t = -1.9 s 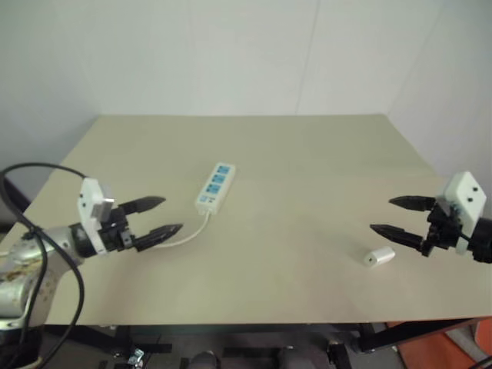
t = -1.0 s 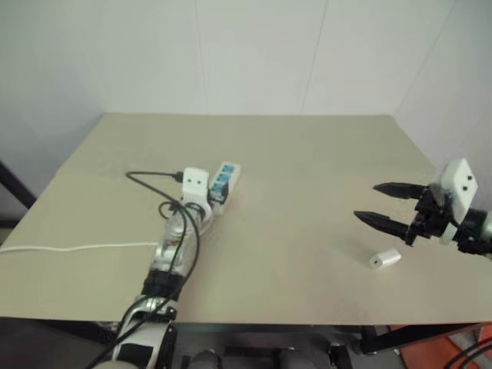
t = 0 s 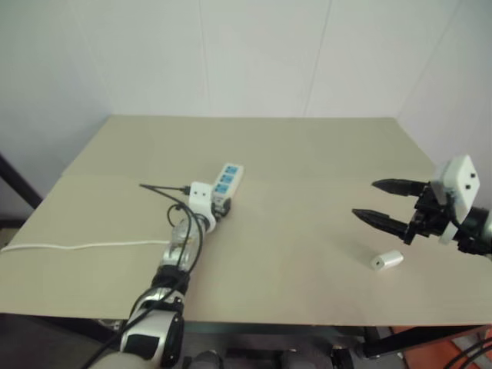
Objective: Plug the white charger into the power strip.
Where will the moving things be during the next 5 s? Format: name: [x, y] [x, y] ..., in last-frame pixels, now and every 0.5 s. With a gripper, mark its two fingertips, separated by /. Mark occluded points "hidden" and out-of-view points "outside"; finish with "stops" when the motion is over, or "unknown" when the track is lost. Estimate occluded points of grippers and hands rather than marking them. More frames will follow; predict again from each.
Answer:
white power strip with blue sockets: [225, 188] [254, 207] [271, 252] [275, 262] [276, 263] [277, 263] [276, 262] [274, 260] [272, 260] [269, 259] [267, 260]
white charger: [387, 261] [387, 261] [386, 259] [386, 260] [385, 260] [385, 261] [384, 261] [311, 194] [286, 210] [261, 227] [249, 236]
left gripper: [210, 196]/[230, 198] [235, 207]/[252, 222] [248, 237]/[254, 264] [251, 245]/[255, 275] [252, 246]/[257, 276] [252, 247]/[258, 277] [251, 247]/[258, 276] [250, 244]/[256, 273] [247, 244]/[253, 273] [245, 244]/[250, 272] [243, 244]/[248, 273]
right gripper: [371, 184]/[352, 210] [377, 182]/[356, 209] [381, 190]/[363, 218] [378, 210]/[370, 238] [373, 231]/[376, 261] [368, 249]/[377, 278] [370, 258]/[373, 273] [298, 188]/[296, 201] [275, 203]/[272, 215] [252, 218]/[248, 229] [240, 227]/[236, 237]

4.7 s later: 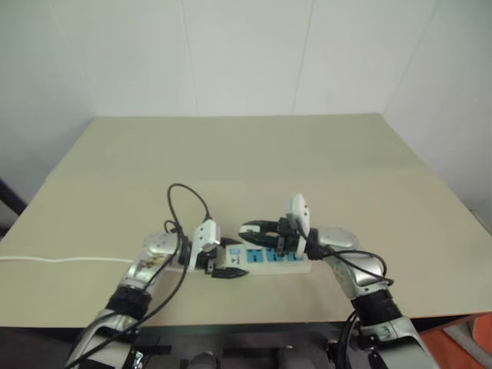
white power strip with blue sockets: [268, 259] [266, 260] [266, 260] [265, 262] [261, 262] [261, 262] [259, 262] [256, 263] [258, 262] stops
white charger: [251, 234] [248, 238] [248, 238] [254, 243] [248, 246] [248, 247] [245, 246] [242, 247] [245, 248] stops
left gripper: [244, 244]/[249, 272] [242, 244]/[248, 273] [242, 244]/[248, 273] [241, 246]/[247, 275] [238, 248]/[243, 276] [237, 248]/[242, 276] [234, 248]/[240, 276] [232, 249]/[238, 278] [234, 249]/[240, 278] [237, 245]/[241, 276] [199, 227]/[205, 260]
right gripper: [242, 224]/[238, 234] [239, 228]/[235, 239] [239, 228]/[235, 239] [245, 233]/[243, 246] [239, 236]/[237, 250] [239, 237]/[237, 250] [236, 236]/[234, 250] [233, 238]/[232, 252] [234, 240]/[233, 264] [264, 228]/[264, 260] [322, 221]/[316, 252]

